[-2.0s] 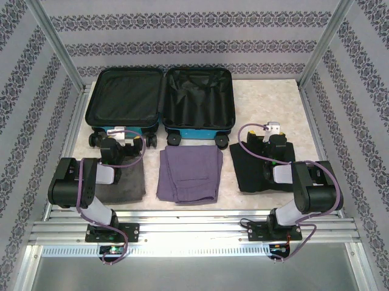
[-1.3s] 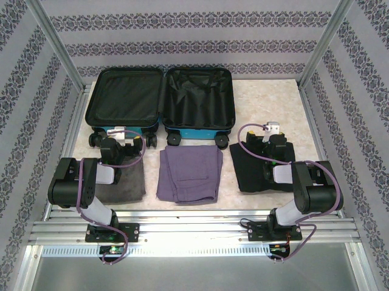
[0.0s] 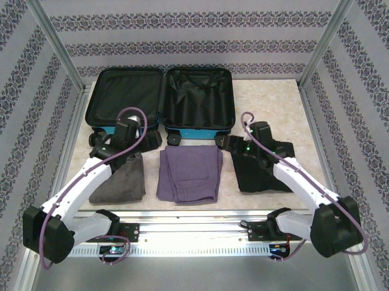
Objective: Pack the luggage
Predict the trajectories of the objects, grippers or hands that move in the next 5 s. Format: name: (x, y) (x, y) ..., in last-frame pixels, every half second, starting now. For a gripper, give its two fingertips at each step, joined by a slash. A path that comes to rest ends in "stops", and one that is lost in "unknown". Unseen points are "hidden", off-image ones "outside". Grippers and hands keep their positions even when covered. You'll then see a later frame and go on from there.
folded purple trousers: (190, 174) (190, 174) (190, 174) (190, 174) (190, 169) (192, 151) (196, 119) (200, 96) (198, 100) stops
robot's left gripper: (137, 143)/(157, 137) (153, 172)/(172, 167) (158, 175)/(176, 171) (166, 174)/(176, 172) (173, 170)/(175, 170) (179, 149)/(181, 149) (186, 112)/(187, 112) (188, 91)/(189, 91) (177, 92)/(188, 87) (173, 87)/(185, 82) (182, 115)/(196, 112)
robot's right gripper: (225, 141)/(240, 144) (210, 165)/(223, 167) (209, 168)/(223, 171) (210, 170)/(217, 171) (207, 167)/(208, 167) (201, 147)/(201, 147) (205, 108)/(206, 108) (209, 84)/(209, 85) (207, 84)/(214, 88) (218, 86)/(227, 89) (247, 107)/(259, 110)

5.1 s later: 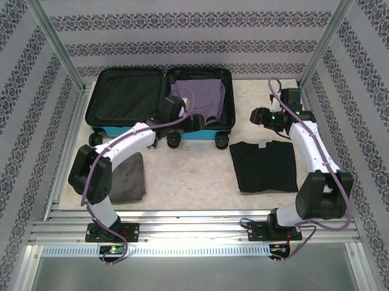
folded black shirt: (264, 167) (264, 167) (266, 167) (273, 166) (275, 165) (275, 164) (274, 164) (267, 162) (261, 161) (258, 156) (257, 148)
robot's left gripper: (188, 126)/(203, 123) (225, 162)/(240, 162) (237, 163)/(252, 163) (248, 152)/(263, 153) (241, 139)/(257, 143) (238, 144)/(255, 148) (241, 147)/(258, 151) (241, 150)/(258, 154) (241, 150)/(257, 154) (249, 153)/(254, 154) (250, 152)/(253, 153)
robot's right gripper: (253, 117)/(265, 122) (268, 145)/(278, 154) (274, 144)/(285, 154) (281, 151)/(292, 162) (297, 156)/(312, 172) (293, 166)/(306, 184) (285, 165)/(299, 181) (271, 159)/(285, 174) (265, 159)/(277, 171) (265, 162)/(269, 167) (265, 161)/(265, 162)

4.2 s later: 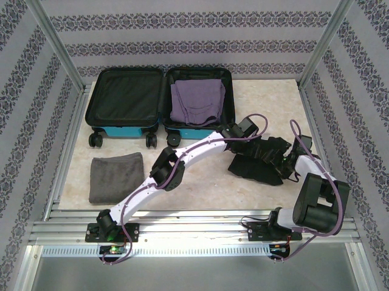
folded black shirt: (260, 160) (258, 153) (256, 145) (254, 138) (238, 121) (217, 104) (202, 98) (196, 92) (195, 97) (196, 103) (196, 103)
robot's left gripper: (243, 151)/(255, 154) (251, 153)/(254, 154) (251, 149)/(254, 150) (251, 132)/(254, 133) (234, 117)/(237, 117) (215, 101)/(218, 101) (201, 95)/(204, 95) (189, 89)/(192, 89) (184, 94)/(190, 93) (173, 97)/(186, 95) (165, 97)/(180, 96)
robot's right gripper: (265, 159)/(274, 169) (265, 163)/(266, 163) (265, 157)/(265, 158) (262, 142)/(263, 142) (246, 121)/(247, 122) (228, 101)/(229, 101) (211, 96)/(212, 96) (206, 87)/(207, 87) (204, 93)/(208, 94) (215, 94)/(224, 96) (202, 86)/(210, 88)

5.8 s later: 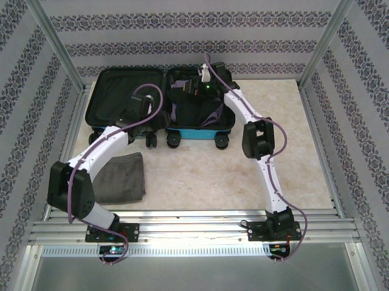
folded grey towel: (117, 179) (117, 179) (118, 179) (132, 175) (155, 169) (170, 168) (172, 169) (172, 169) (172, 169) (171, 168) (174, 157)
robot's left gripper: (150, 122)/(165, 119) (142, 144)/(158, 139) (128, 164)/(144, 158) (129, 178)/(145, 174) (162, 170)/(177, 168) (184, 163)/(199, 159) (153, 158)/(170, 152) (140, 177)/(159, 169) (150, 175)/(166, 168) (157, 172)/(164, 169) (163, 163)/(164, 162)
robot's right gripper: (185, 88)/(192, 91) (195, 95)/(201, 99) (195, 91)/(201, 96) (200, 81)/(208, 85) (210, 106)/(220, 109) (215, 127)/(225, 129) (203, 154)/(214, 154) (191, 160)/(204, 160) (180, 164)/(193, 163) (178, 166)/(183, 166) (181, 160)/(182, 160)

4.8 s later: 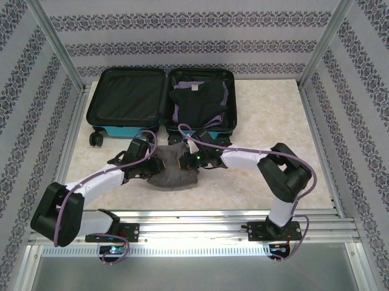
folded grey towel: (172, 166) (177, 144) (189, 109) (198, 94) stops
robot's left gripper: (161, 168)/(163, 167) (167, 146)/(168, 146) (181, 111)/(183, 110) (189, 91)/(190, 90) (188, 92)/(195, 88) (179, 91)/(190, 87) (173, 86)/(186, 82) (153, 101)/(167, 96) (109, 104)/(121, 95) (79, 109)/(92, 98) (82, 112)/(92, 105)
robot's right gripper: (180, 165)/(181, 165) (185, 146)/(186, 146) (196, 111)/(197, 111) (206, 93)/(207, 94) (211, 94)/(212, 94) (211, 93)/(219, 96) (217, 83)/(226, 86) (200, 79)/(208, 81) (187, 82)/(194, 85) (189, 85)/(196, 88) (196, 78)/(203, 81)

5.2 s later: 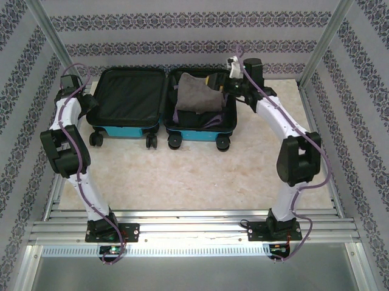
folded purple trousers: (199, 104) (199, 104) (199, 104) (198, 107) (197, 111) (196, 112) (195, 114) hidden hidden hidden hidden
folded black shirt: (198, 105) (198, 105) (198, 105) (197, 108) (196, 112) (195, 114) (194, 116) hidden hidden hidden hidden
folded grey towel: (200, 93) (200, 93) (200, 93) (199, 96) (197, 100) (196, 101) (194, 103) hidden hidden hidden hidden
turquoise wheeled suitcase: (162, 105) (163, 105) (163, 105) (161, 108) (162, 108) (169, 105) (176, 102) (183, 104) (191, 110) (194, 112) (194, 112)
robot's left gripper: (83, 111)/(92, 105) (86, 113)/(91, 110) (87, 113)/(91, 112) (83, 115)/(86, 113) (76, 111)/(78, 110) (82, 103)/(84, 102) (123, 78)/(125, 78) (210, 80)/(224, 84) (200, 83)/(218, 88) (132, 112)/(148, 109) (132, 125)/(146, 121)
robot's right gripper: (207, 80)/(214, 82) (235, 94)/(243, 98) (228, 111)/(234, 113) (232, 114)/(233, 114) (228, 120)/(229, 120) (227, 121)/(228, 121) (227, 122)/(228, 122) (227, 122)/(229, 123) (235, 120)/(240, 124) (239, 113)/(245, 119) (231, 110)/(236, 116)

